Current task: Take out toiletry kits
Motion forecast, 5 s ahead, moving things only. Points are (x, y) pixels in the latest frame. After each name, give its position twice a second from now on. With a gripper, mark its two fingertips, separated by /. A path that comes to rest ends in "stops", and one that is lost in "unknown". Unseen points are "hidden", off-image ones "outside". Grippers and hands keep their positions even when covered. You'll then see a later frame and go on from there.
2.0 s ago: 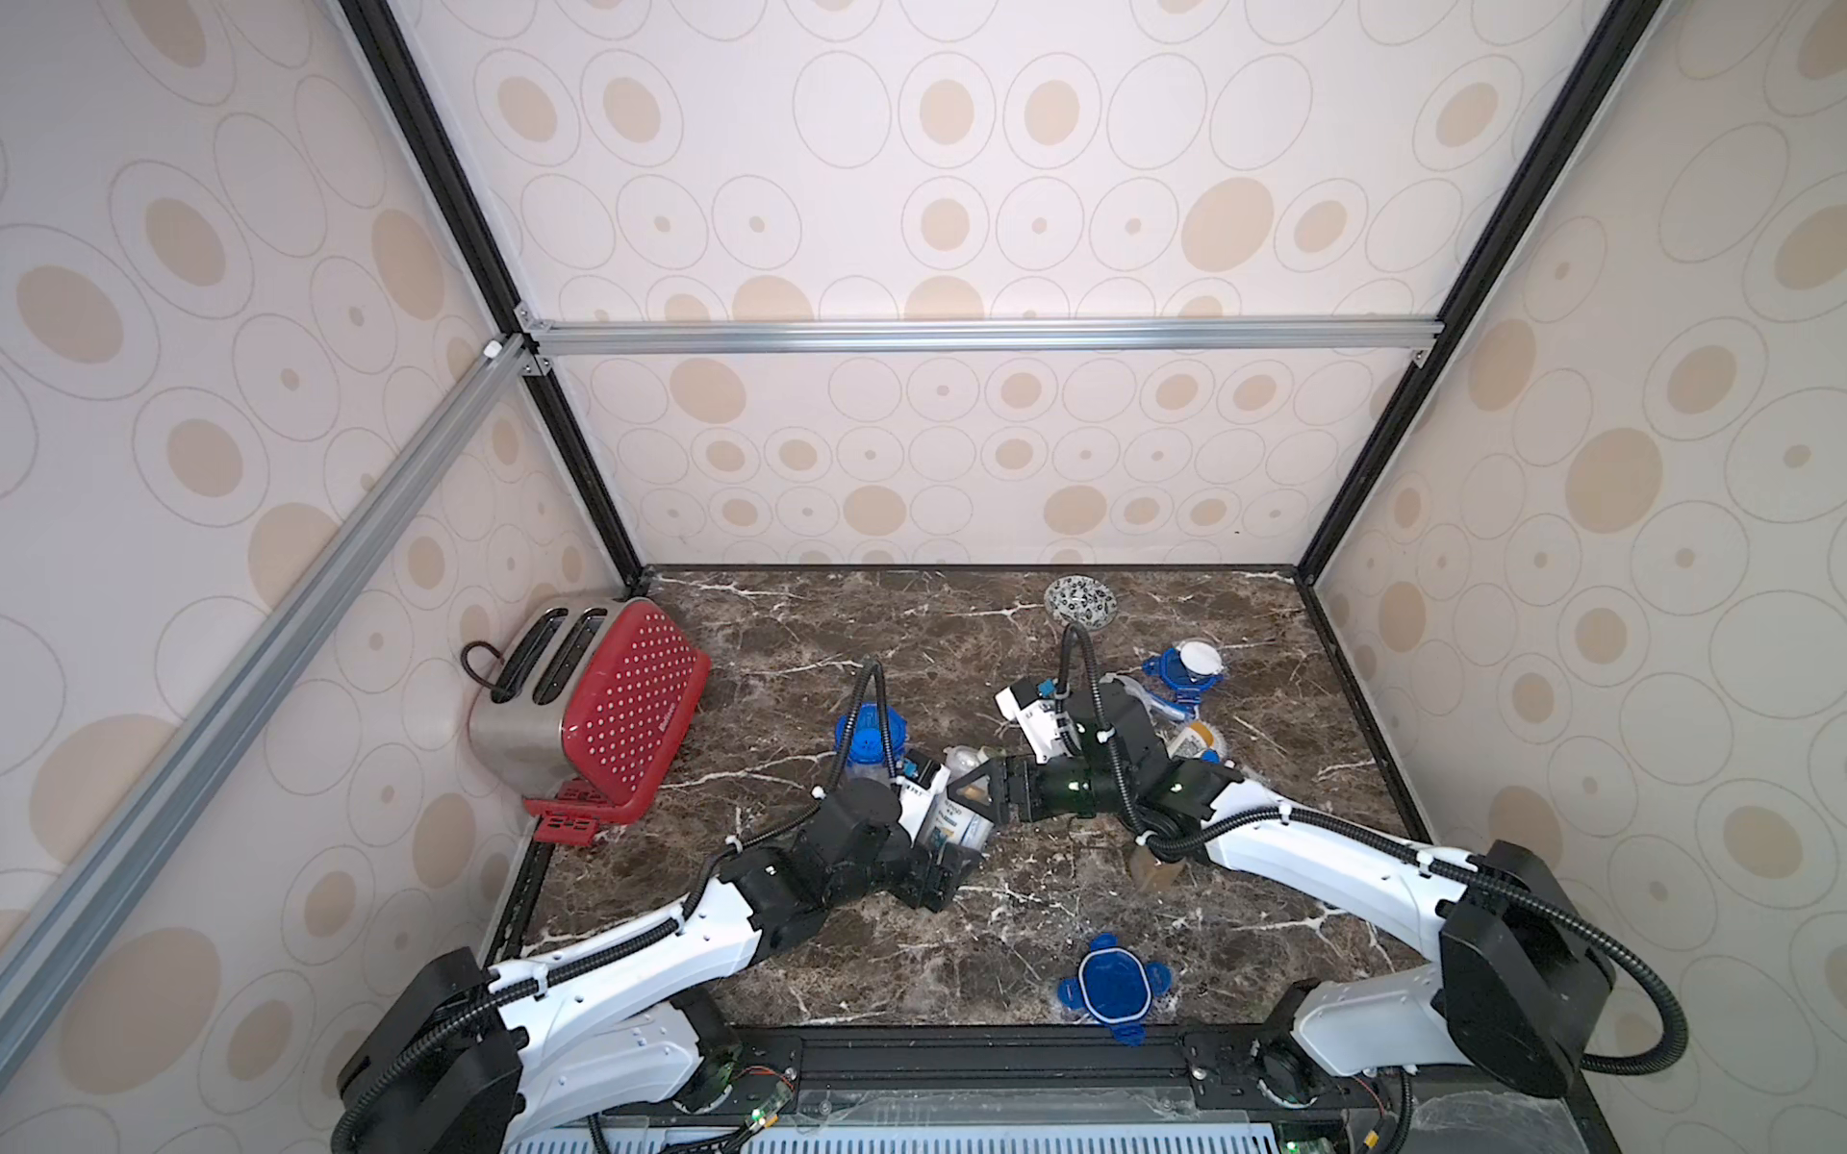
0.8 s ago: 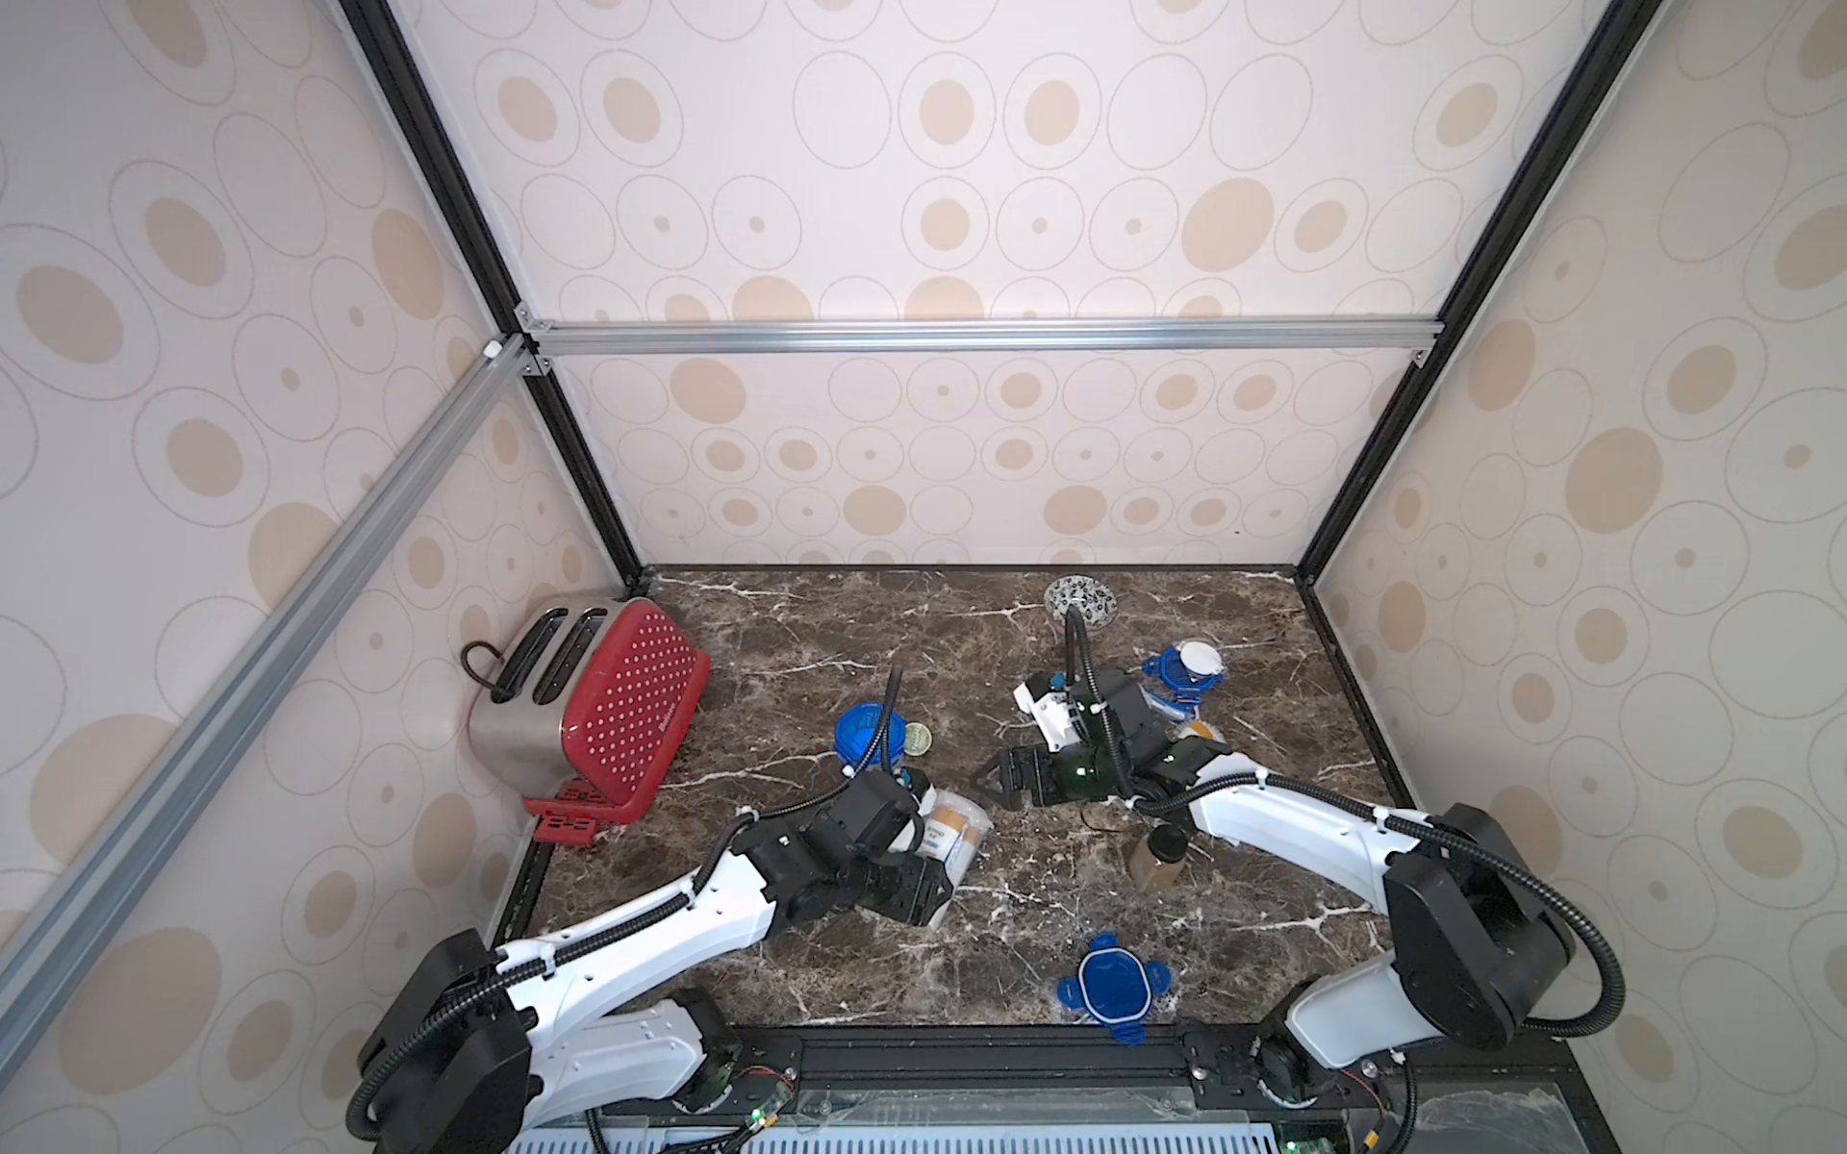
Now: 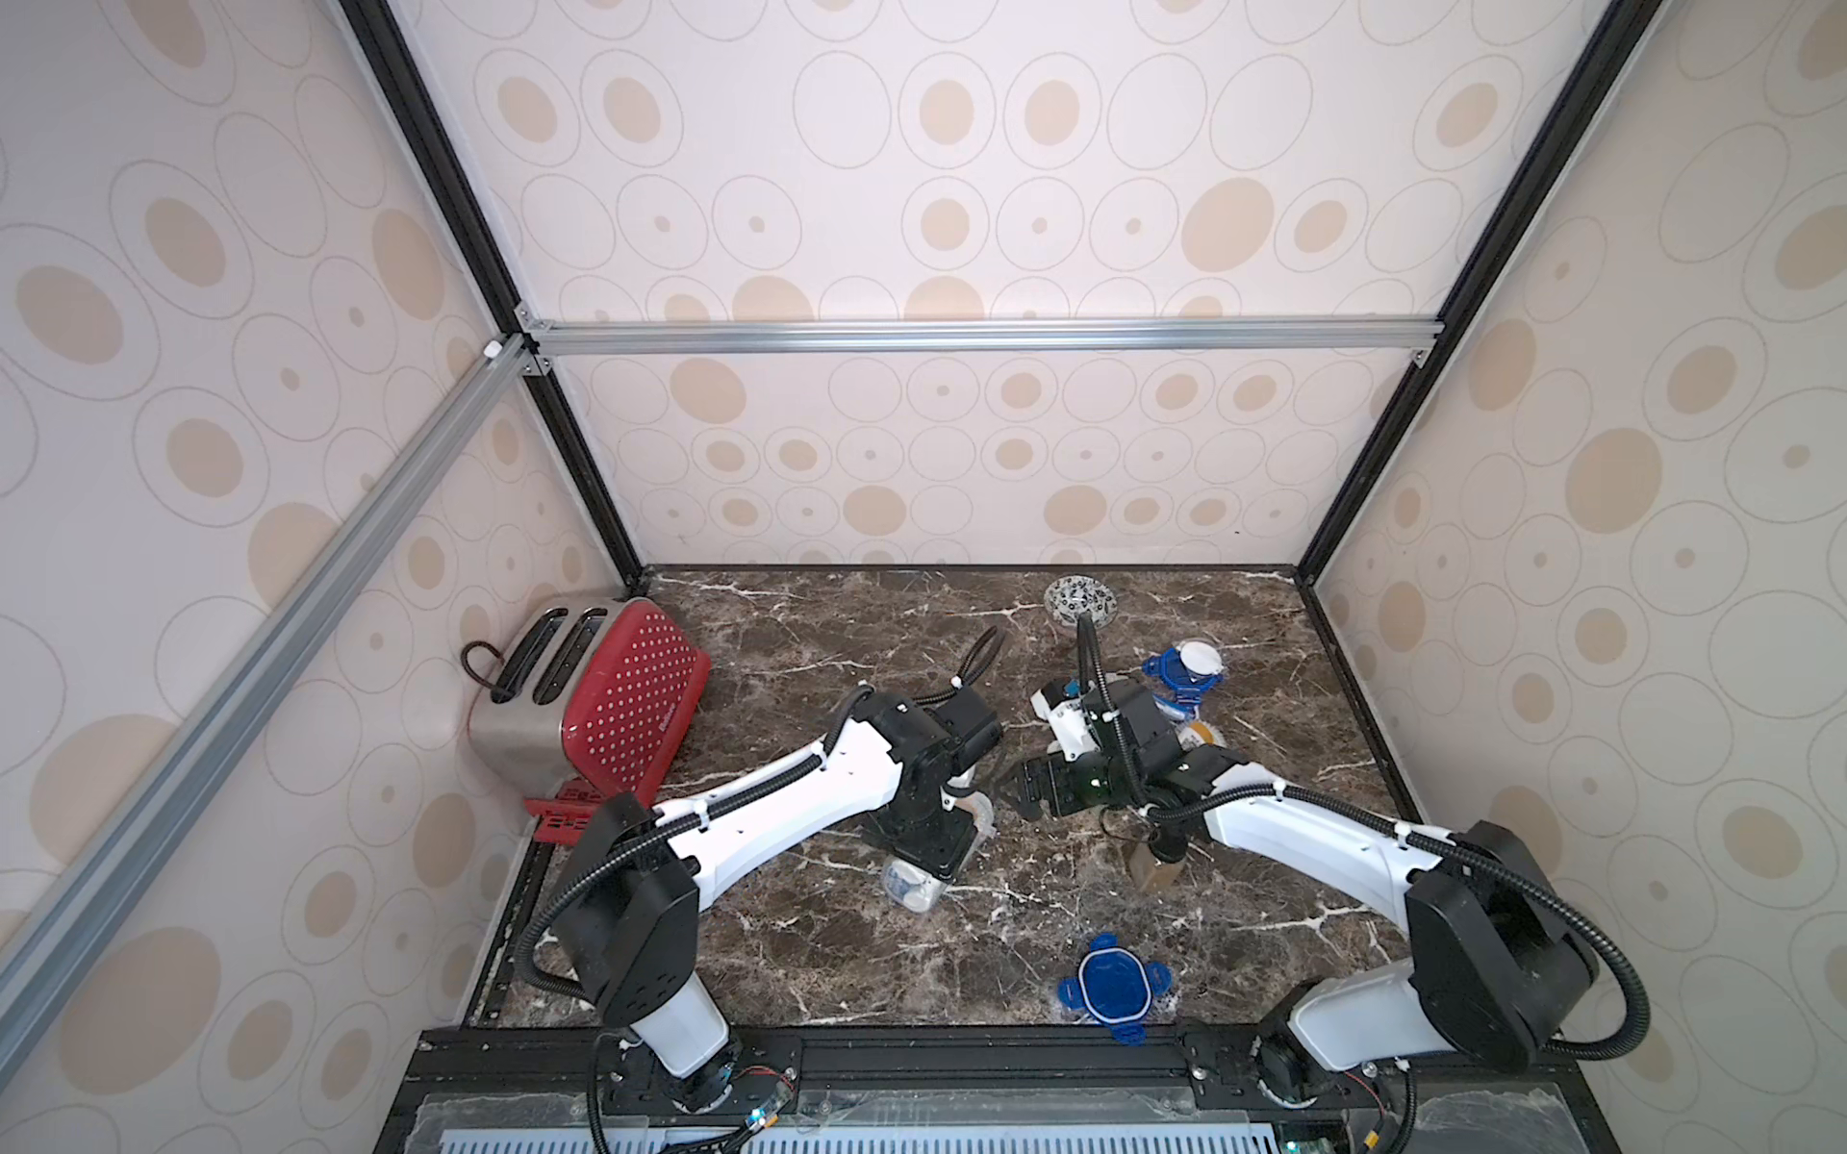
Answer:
robot's left gripper: (907, 855)/(952, 874) (912, 856)/(957, 878) (912, 855)/(957, 874) (919, 865)/(964, 876) (927, 875)/(971, 883) (923, 868)/(967, 874) (909, 836)/(975, 851) (894, 808)/(962, 820) (883, 845)/(949, 847) (890, 841)/(952, 840) (909, 840)/(953, 836)
robot's right gripper: (998, 787)/(1048, 772) (1004, 798)/(1049, 780) (1010, 813)/(1046, 783) (994, 917)/(1010, 838) (963, 911)/(970, 827) (948, 898)/(952, 831) (945, 896)/(951, 836) (947, 870)/(960, 817) stops

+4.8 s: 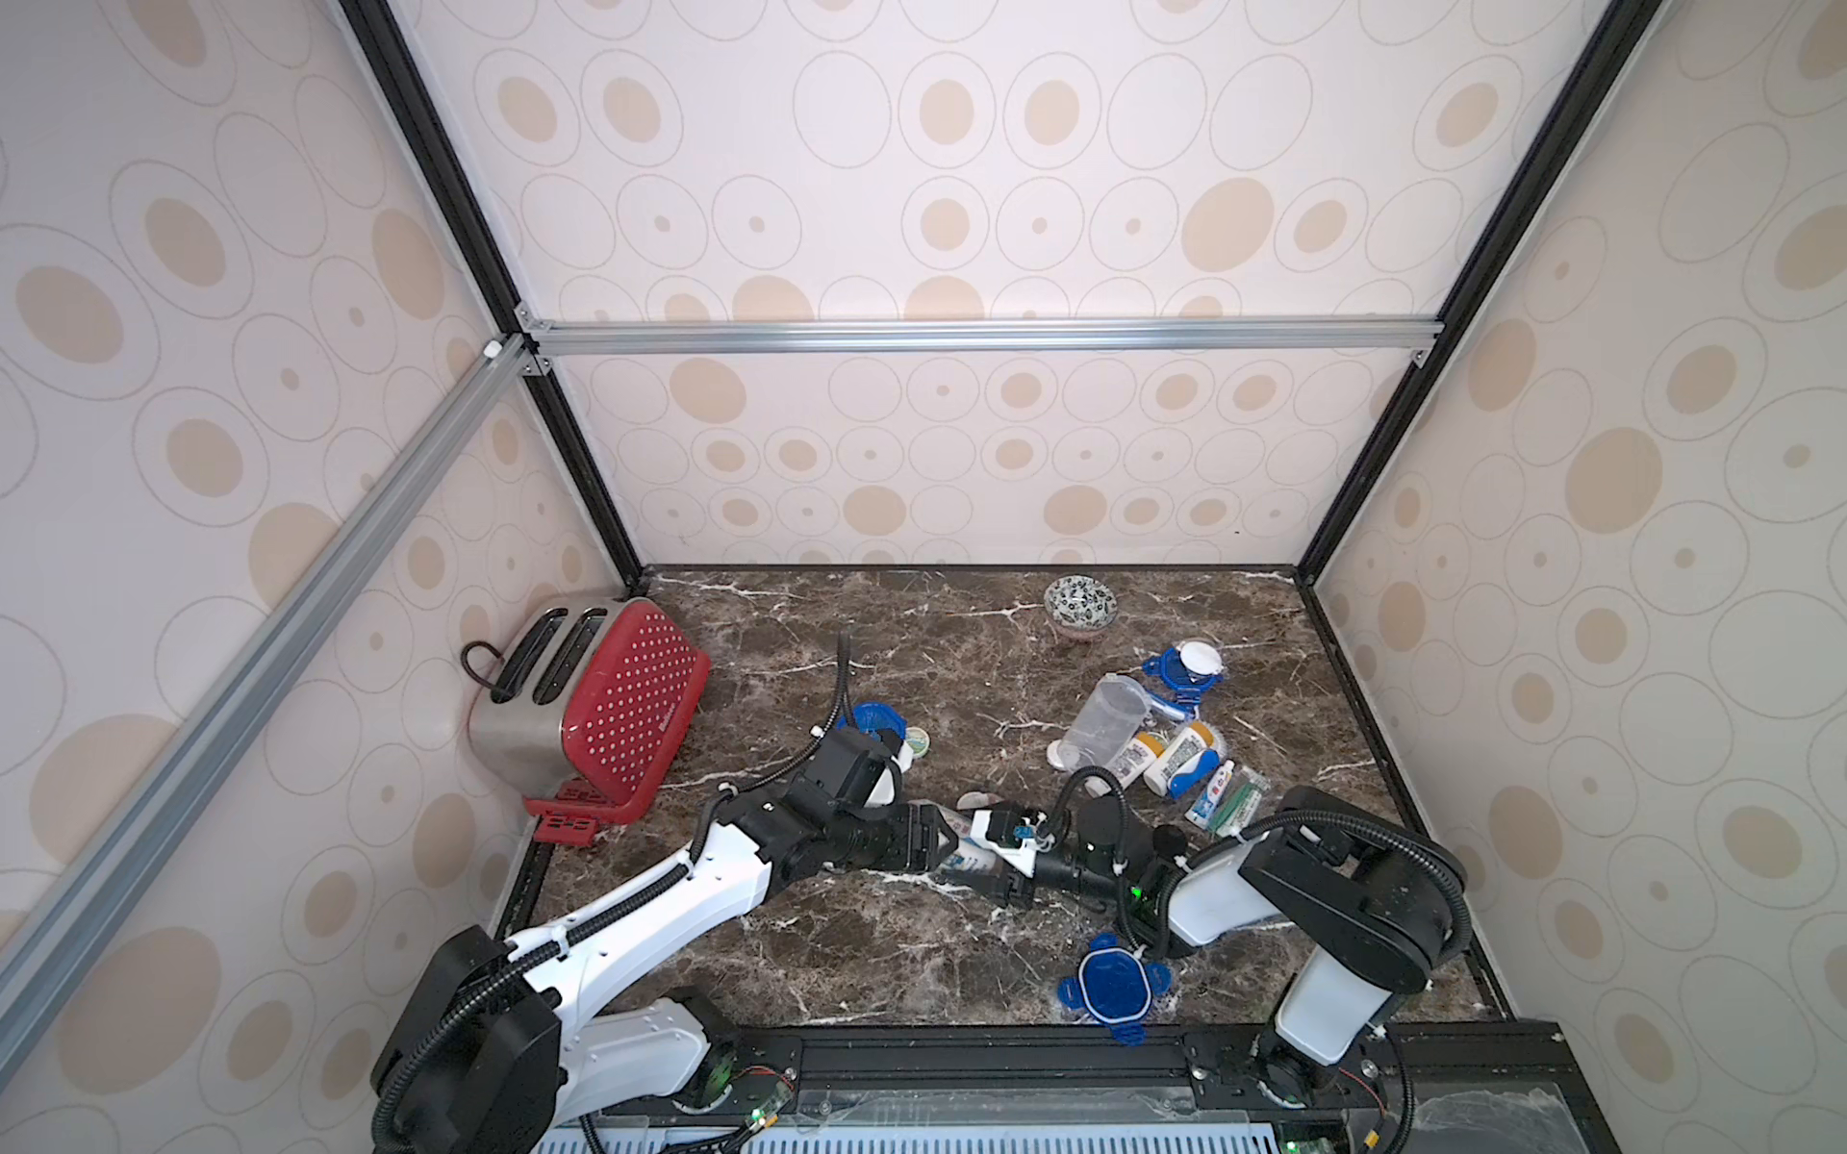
clear open plastic container: (964, 842) (970, 827) (975, 811) (970, 750) (995, 749) (1029, 764) (1022, 753) (1006, 736) hidden (1010, 744) (1010, 744)
white bottle with yellow cap: hidden hidden (978, 857) (981, 889) stops
rolled white towel: hidden hidden (984, 819) (992, 842) (998, 859) stops
robot's left gripper: (906, 845)/(955, 840) (909, 814)/(953, 811) (924, 779)/(970, 784) (931, 719)/(980, 729) (953, 712)/(999, 724) (1007, 728)/(1048, 733) (992, 726)/(1054, 734) (968, 677)/(1035, 688) (766, 708)/(842, 697) (676, 762)/(760, 740) (691, 791)/(772, 772)
robot's right gripper: (944, 871)/(956, 820) (944, 868)/(964, 799) (967, 840)/(998, 773) (982, 821)/(1020, 763) (1017, 786)/(1067, 733) (1049, 791)/(1105, 743) (1051, 793)/(1107, 746) (1048, 798)/(1102, 750) (947, 789)/(985, 739) (850, 759)/(885, 698) (858, 761)/(871, 695)

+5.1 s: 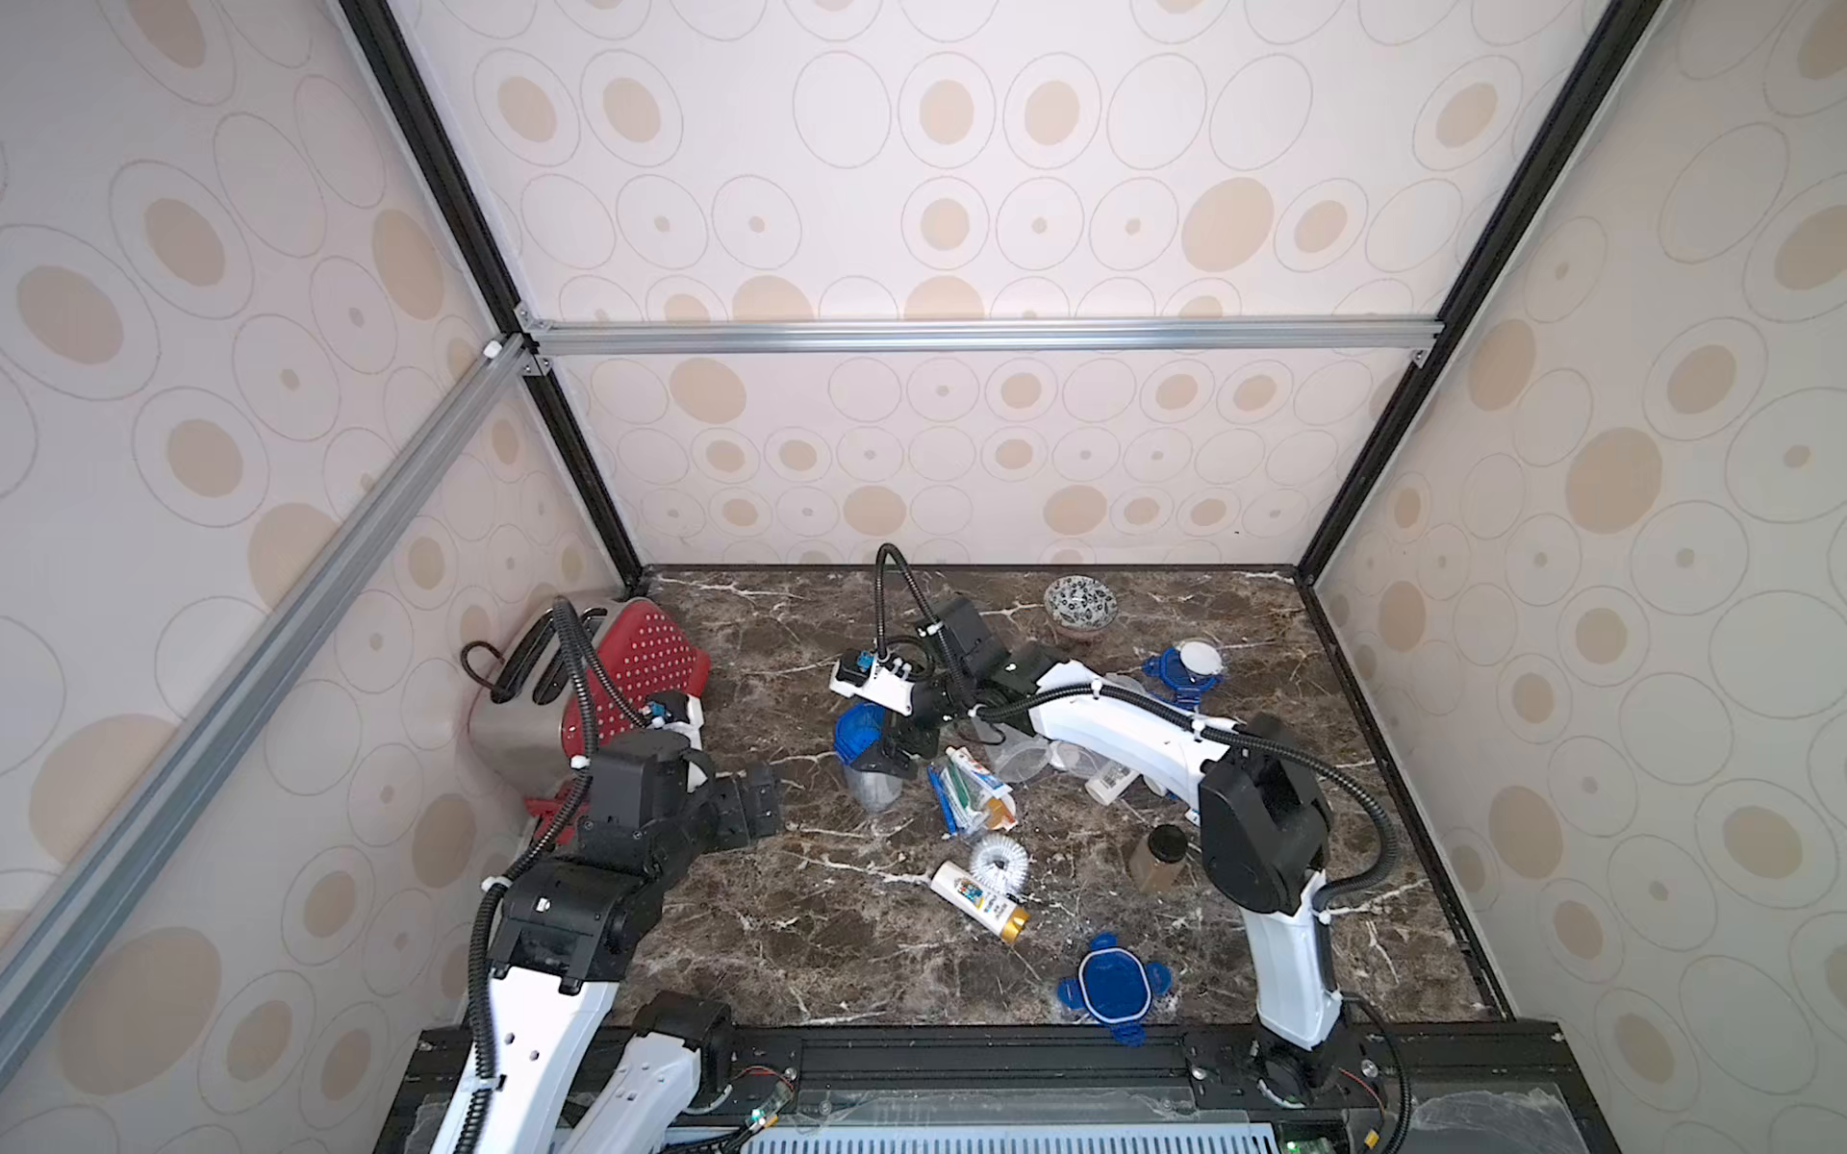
clear container with blue lid: (872, 753) (872, 759) (882, 806) stops
robot's left gripper: (693, 792)/(774, 773) (700, 796)/(780, 778) (734, 790)/(807, 775) (773, 783)/(833, 768) (796, 774)/(842, 762) (861, 773)/(869, 769) (904, 774)/(904, 774) stops
robot's right gripper: (854, 764)/(866, 698) (850, 767)/(860, 713) (866, 829)/(869, 771) (863, 833)/(871, 771) (856, 818)/(873, 746) (924, 816)/(949, 750) (940, 840)/(964, 781) (921, 857)/(934, 815) (901, 865)/(910, 830) (893, 863)/(901, 832) (886, 861)/(891, 833)

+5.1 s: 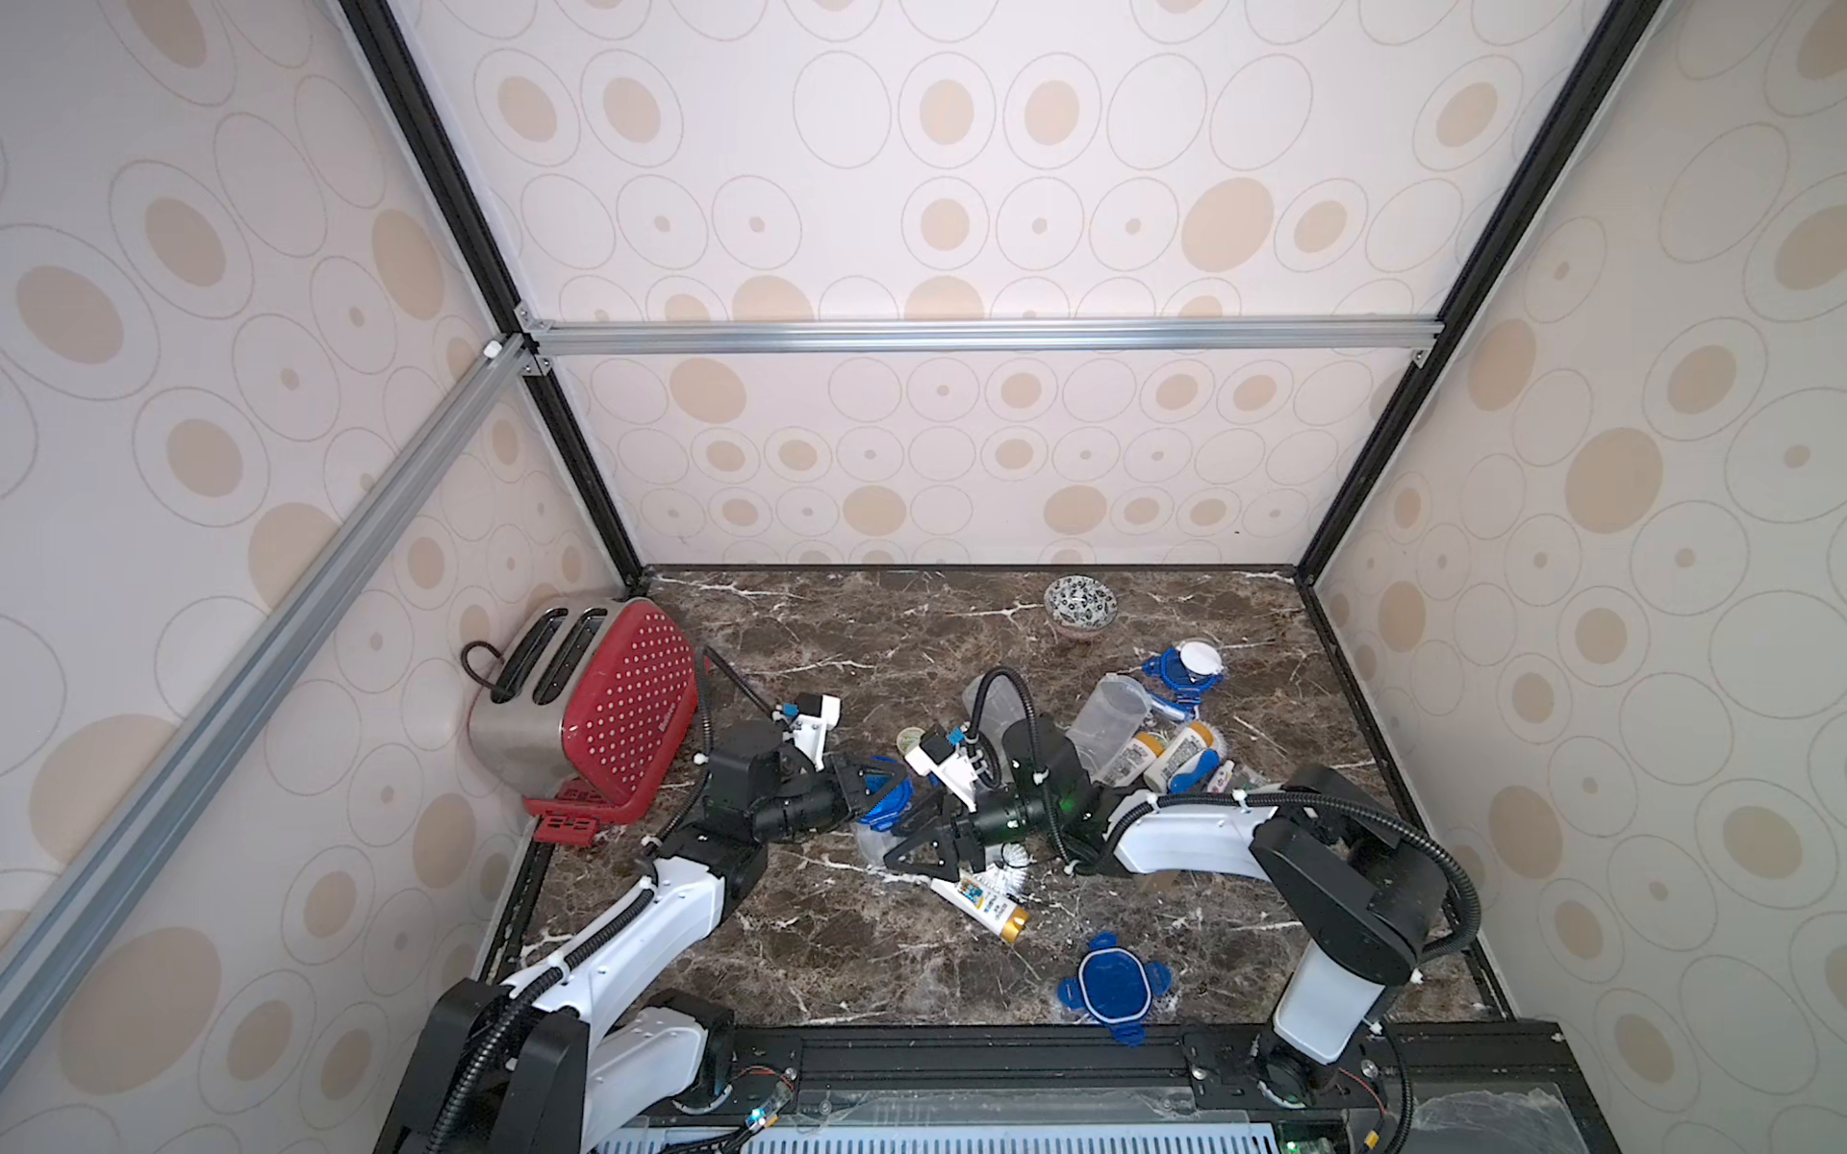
robot's left gripper: (905, 778)/(905, 778) (905, 778)/(905, 778) (905, 777)/(905, 777) (859, 725)/(896, 707) (842, 834)/(860, 825) (853, 833)/(870, 824) (833, 823)/(855, 813) (831, 808)/(855, 797) (829, 771)/(848, 765) (914, 759)/(916, 758) (919, 770)/(919, 770)
robot's right gripper: (886, 861)/(890, 833) (886, 865)/(888, 837) (884, 871)/(874, 836) (925, 845)/(922, 802) (901, 806)/(908, 761) (914, 819)/(917, 777) (920, 849)/(921, 805) (919, 871)/(918, 829) (937, 877)/(938, 829) stops

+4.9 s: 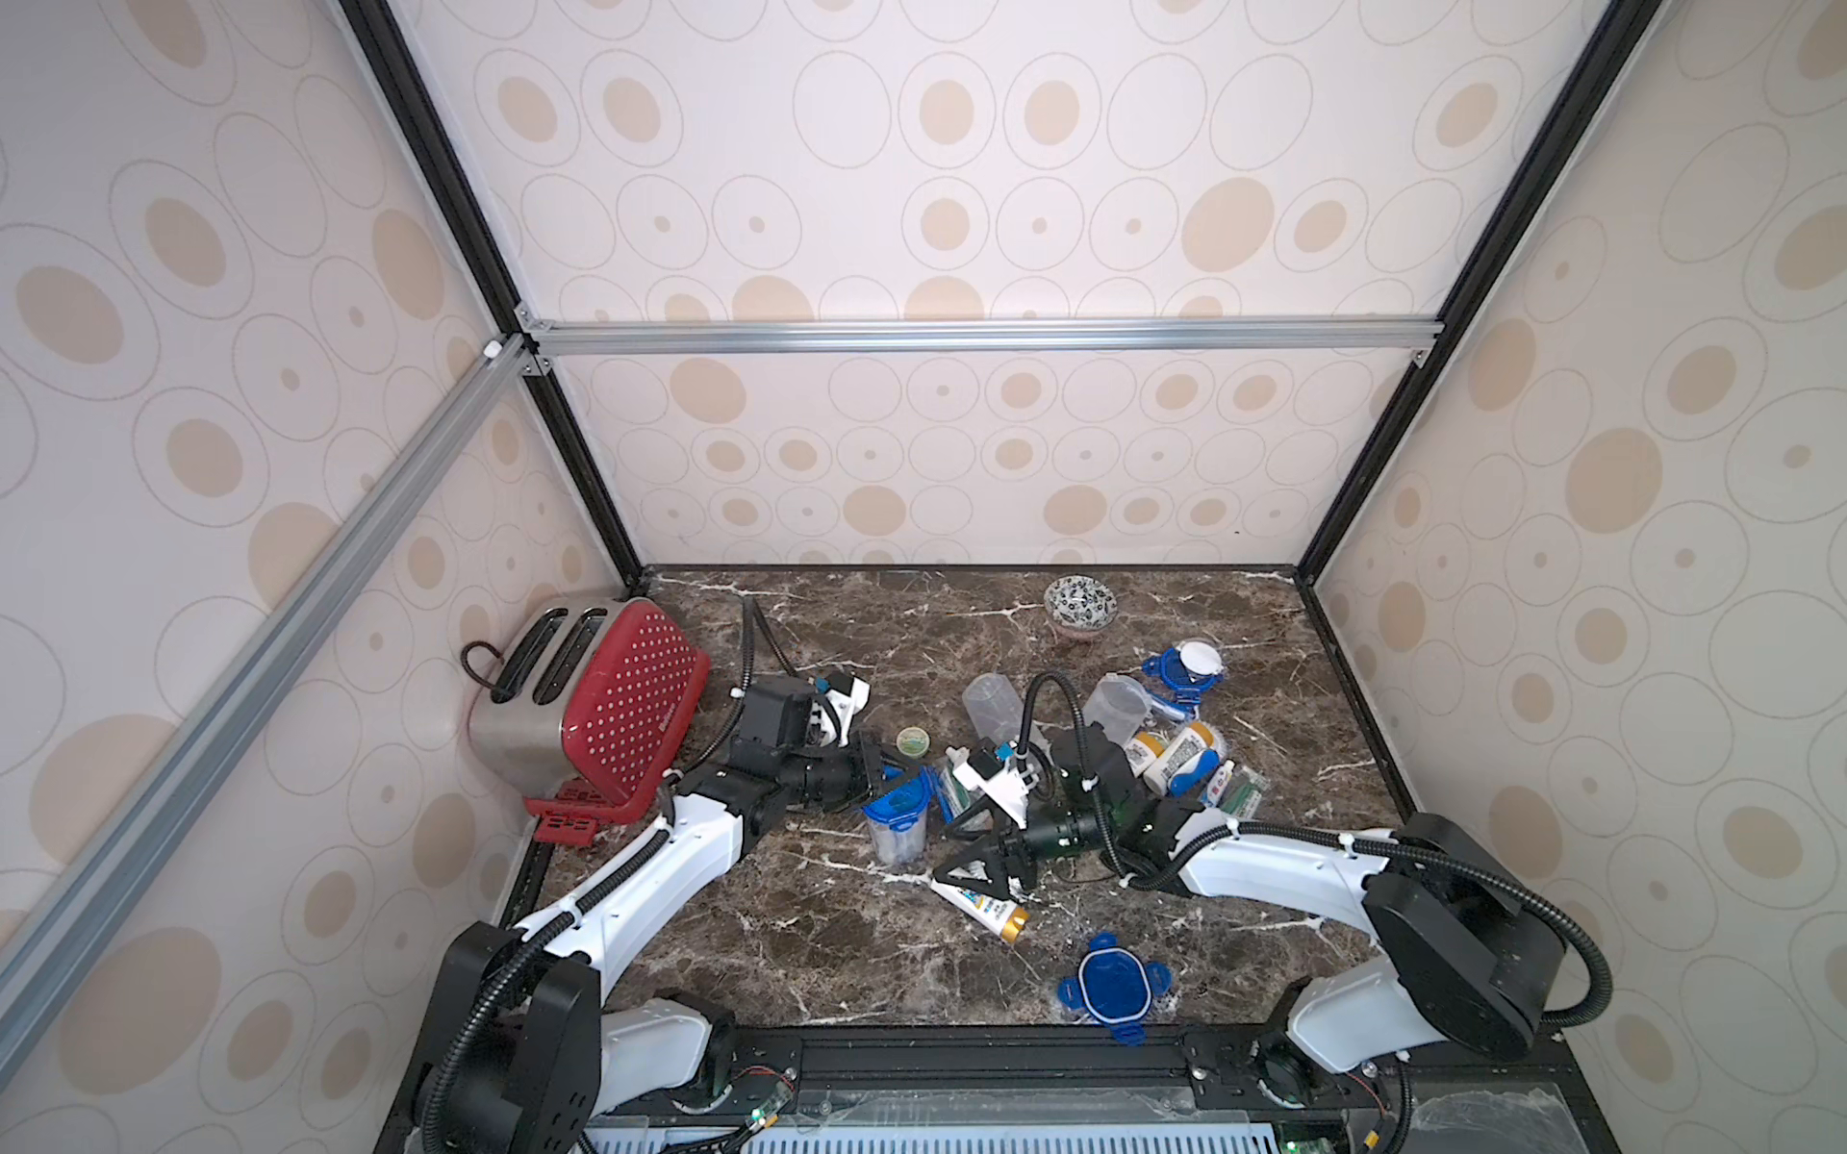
robot's right gripper: (936, 874)/(945, 836) (908, 857)/(921, 827) (897, 855)/(912, 830) (883, 861)/(898, 838) (874, 866)/(877, 836) (885, 877)/(893, 845) (874, 864)/(893, 838) (871, 855)/(893, 830) (867, 865)/(884, 835) (866, 885)/(876, 843) (875, 894)/(874, 841)

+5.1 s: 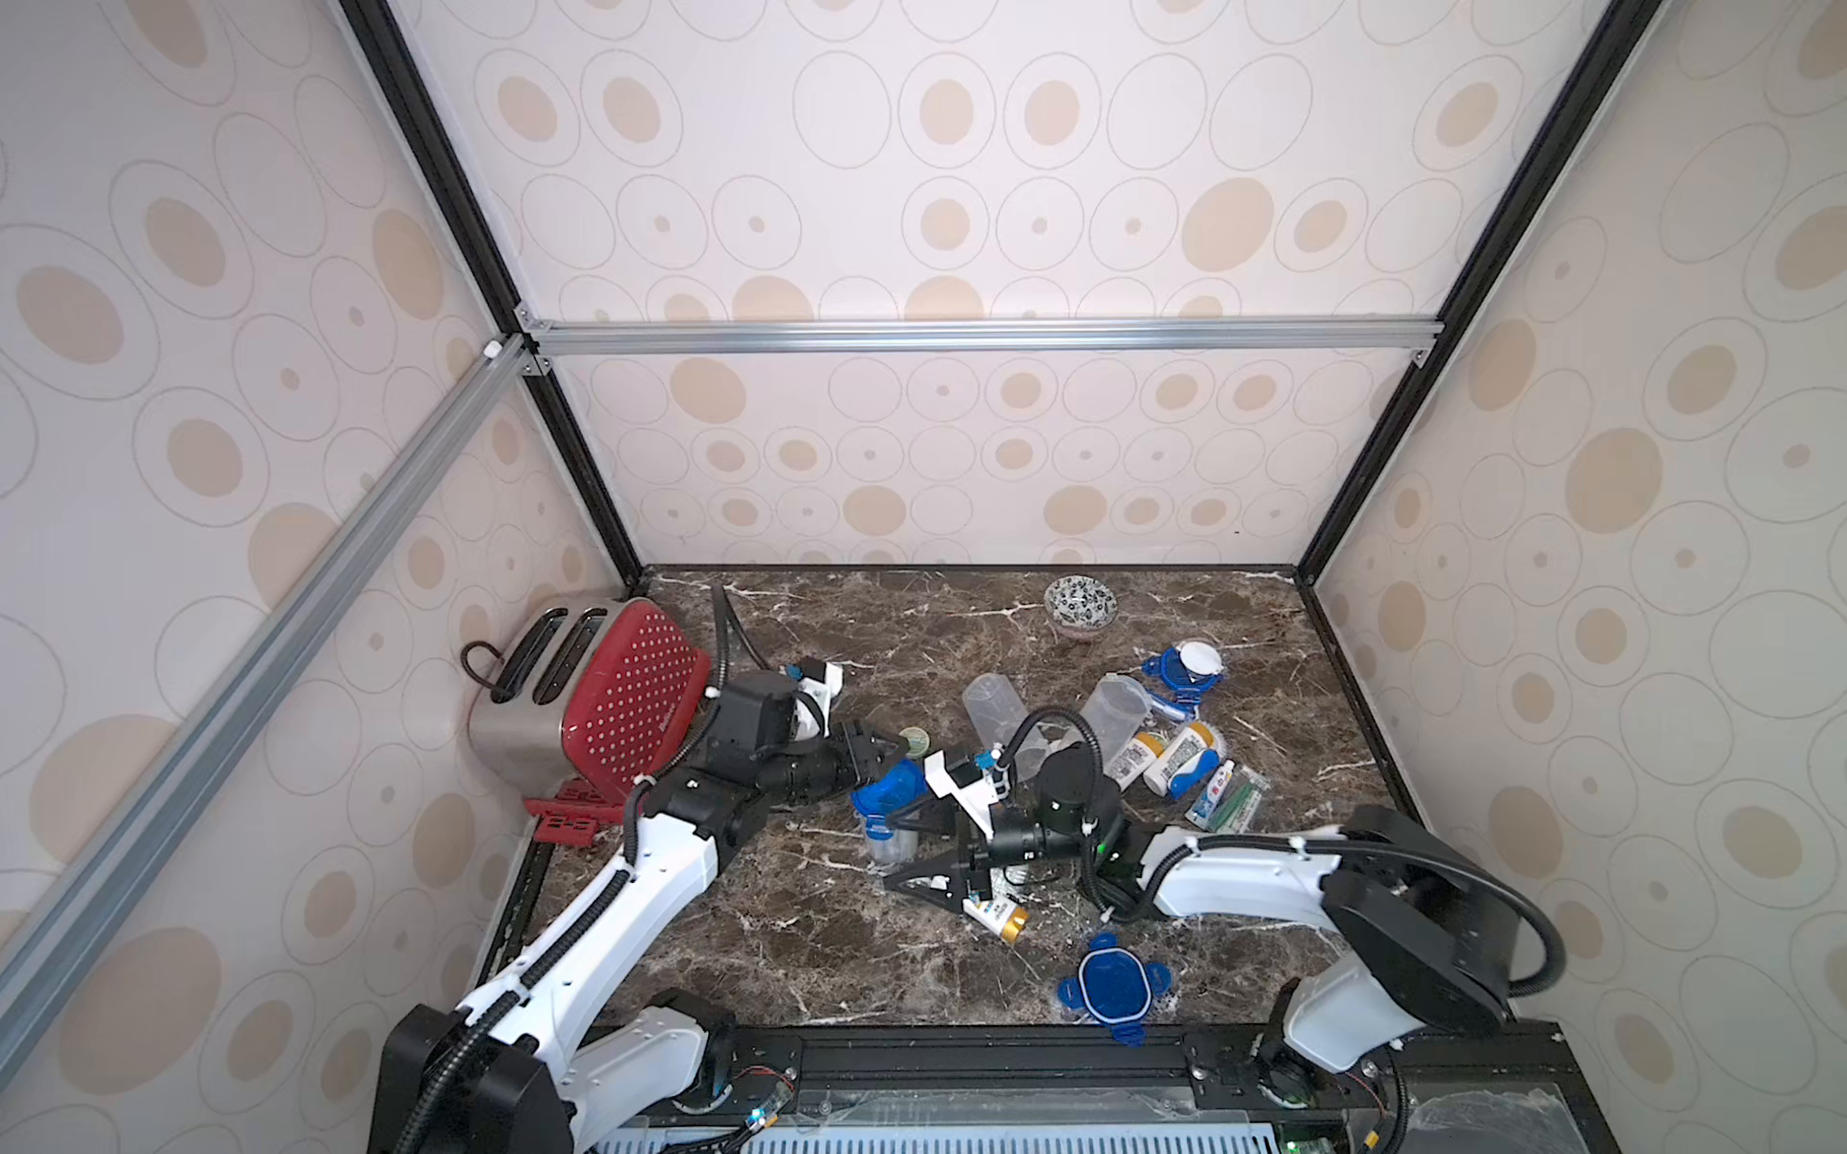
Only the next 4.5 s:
robot's left gripper: (887, 758)/(907, 747) (836, 787)/(866, 776) (852, 815)/(879, 803) (857, 796)/(885, 784) (861, 781)/(890, 770) (846, 784)/(886, 768) (822, 788)/(852, 777) (900, 783)/(908, 778) stops
robot's right gripper: (886, 883)/(886, 826) (920, 798)/(939, 752) (904, 806)/(920, 770) (912, 835)/(924, 799) (910, 868)/(917, 828) (902, 872)/(910, 830) (910, 878)/(921, 839) (902, 870)/(914, 832) stops

